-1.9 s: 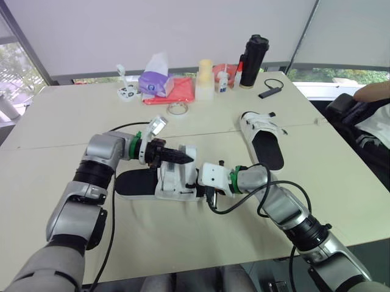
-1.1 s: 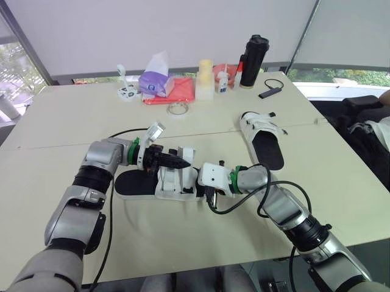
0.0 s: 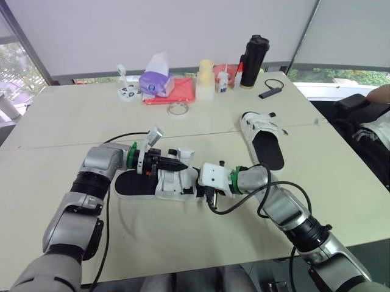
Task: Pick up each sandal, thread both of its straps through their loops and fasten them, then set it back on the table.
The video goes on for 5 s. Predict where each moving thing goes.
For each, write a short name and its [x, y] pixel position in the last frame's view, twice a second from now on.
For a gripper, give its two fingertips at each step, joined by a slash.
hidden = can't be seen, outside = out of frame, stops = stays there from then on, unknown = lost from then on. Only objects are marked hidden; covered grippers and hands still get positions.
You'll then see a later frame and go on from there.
left gripper: [188, 167]/[186, 165] [188, 168]/[186, 166] [189, 168]/[187, 166] [191, 166]/[189, 165] [191, 166]/[190, 164] [191, 166]/[189, 164] [192, 167]/[190, 165] [194, 173]/[192, 172] stops

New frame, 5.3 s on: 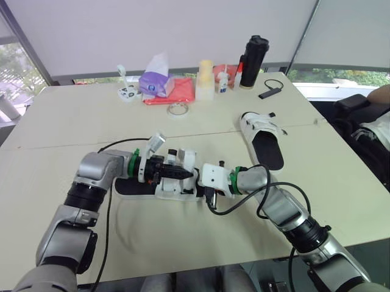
left gripper: [193, 175]/[191, 173] [192, 175]/[190, 173] [190, 176]/[188, 174] [187, 175]/[185, 173] [190, 176]/[189, 174] [191, 176]/[189, 174] [191, 177]/[190, 175] [191, 177]/[190, 175] [192, 179]/[191, 177] [192, 182]/[191, 180] [193, 187]/[191, 185]

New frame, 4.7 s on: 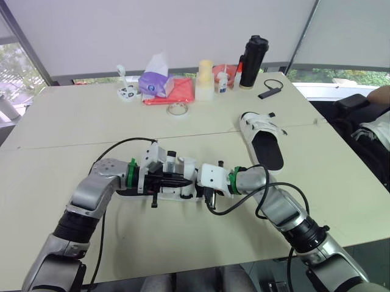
left gripper: [193, 182]/[191, 181] [193, 190]/[191, 188] [191, 196]/[189, 185] [189, 202]/[184, 178] [189, 210]/[183, 187] [188, 218]/[182, 196] [192, 223]/[185, 204] [196, 221]/[191, 210] [190, 224]/[189, 221] [188, 223]/[187, 220] [192, 202]/[190, 199]

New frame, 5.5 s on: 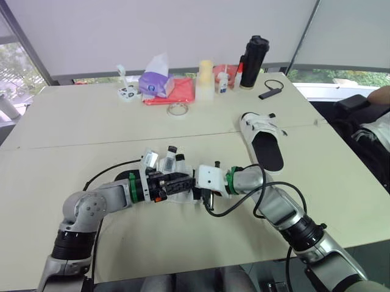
left gripper: [196, 181]/[194, 178] [199, 164]/[197, 162] [202, 147]/[200, 145] [197, 146]/[189, 138] [189, 155]/[181, 144] [191, 159]/[186, 151] [192, 161]/[188, 155] [192, 159]/[189, 155] [191, 153]/[189, 150] [193, 149]/[191, 147] [195, 151]/[194, 149]

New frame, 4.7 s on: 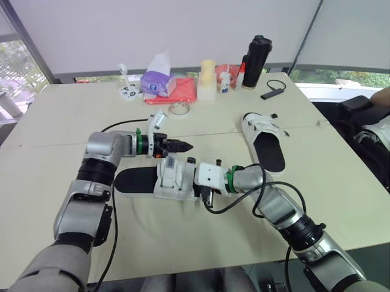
left gripper: [194, 147]/[192, 145] [196, 154]/[195, 152] [199, 161]/[198, 158] [197, 158]/[196, 155] [193, 153]/[192, 150] [191, 152]/[189, 150] [190, 155]/[188, 153] [186, 161]/[184, 159] [182, 155]/[181, 153] [179, 145]/[177, 143] [176, 135]/[174, 133]

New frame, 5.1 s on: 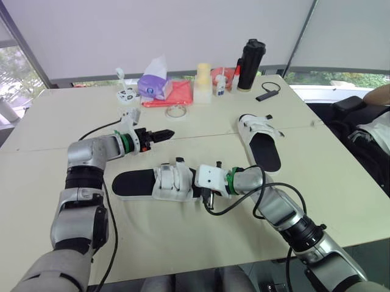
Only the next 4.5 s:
white sandal with black insole: [162, 183] [161, 183] [162, 183] [164, 183] [166, 183] [171, 185] [179, 185] [161, 166] [141, 145] [140, 145]
left gripper: [175, 133]/[173, 131] [158, 159]/[154, 144] [152, 180]/[150, 153] [160, 184]/[163, 157] [169, 185]/[176, 160] [174, 184]/[183, 163] [184, 175]/[189, 170] [164, 154]/[167, 148] [141, 133]/[143, 127] [144, 138]/[140, 125]
right gripper: [187, 186]/[187, 183] [187, 186]/[187, 183] [187, 186]/[187, 183] [199, 185]/[199, 182] [215, 185]/[215, 182] [216, 186]/[216, 184] [218, 186]/[218, 183] [214, 181]/[214, 179] [211, 178]/[212, 176] [211, 176]/[212, 174]

